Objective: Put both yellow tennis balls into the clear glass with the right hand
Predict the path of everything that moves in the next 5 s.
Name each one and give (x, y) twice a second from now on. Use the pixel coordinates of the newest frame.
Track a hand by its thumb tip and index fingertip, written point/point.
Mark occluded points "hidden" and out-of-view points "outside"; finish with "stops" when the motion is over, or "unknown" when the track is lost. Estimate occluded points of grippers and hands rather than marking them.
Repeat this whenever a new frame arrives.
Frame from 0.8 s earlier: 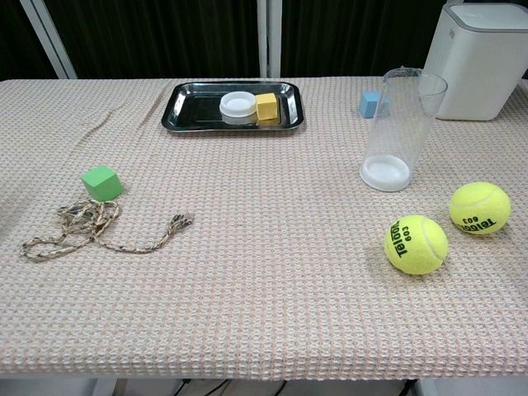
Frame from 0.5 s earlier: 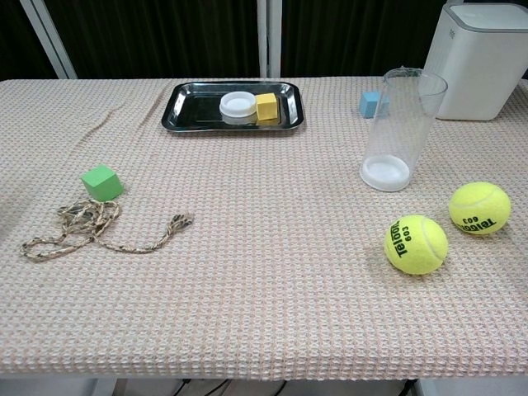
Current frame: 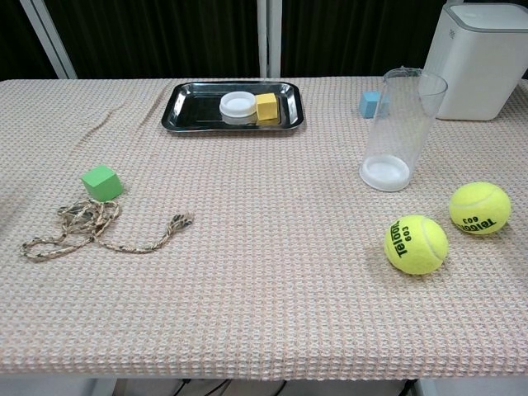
yellow tennis ball: (479, 208) (479, 208) (479, 208) (494, 176) (471, 102) (433, 70) (392, 159) stops
yellow tennis ball: (416, 244) (416, 244) (416, 244) (416, 244) (416, 244) (416, 244) (416, 244) (416, 244) (416, 244) (416, 242) (425, 109)
right robot hand: outside (521, 242)/(470, 160) (496, 238)/(453, 181) (501, 205)/(465, 156) (474, 133)/(443, 83) (444, 77)/(428, 20) (438, 90)/(456, 9) (455, 168)/(438, 68) (461, 269)/(391, 192) (439, 277)/(384, 222) (435, 145)/(393, 88)

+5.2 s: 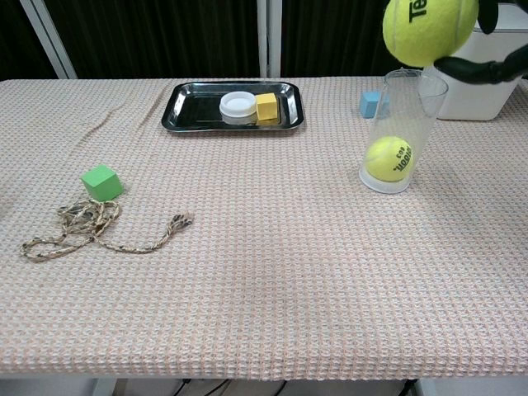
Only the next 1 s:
yellow tennis ball: (430, 21) (429, 32) (414, 95)
right robot hand: (436, 64)/(398, 0) (434, 63)/(417, 2) (444, 78)/(464, 1)

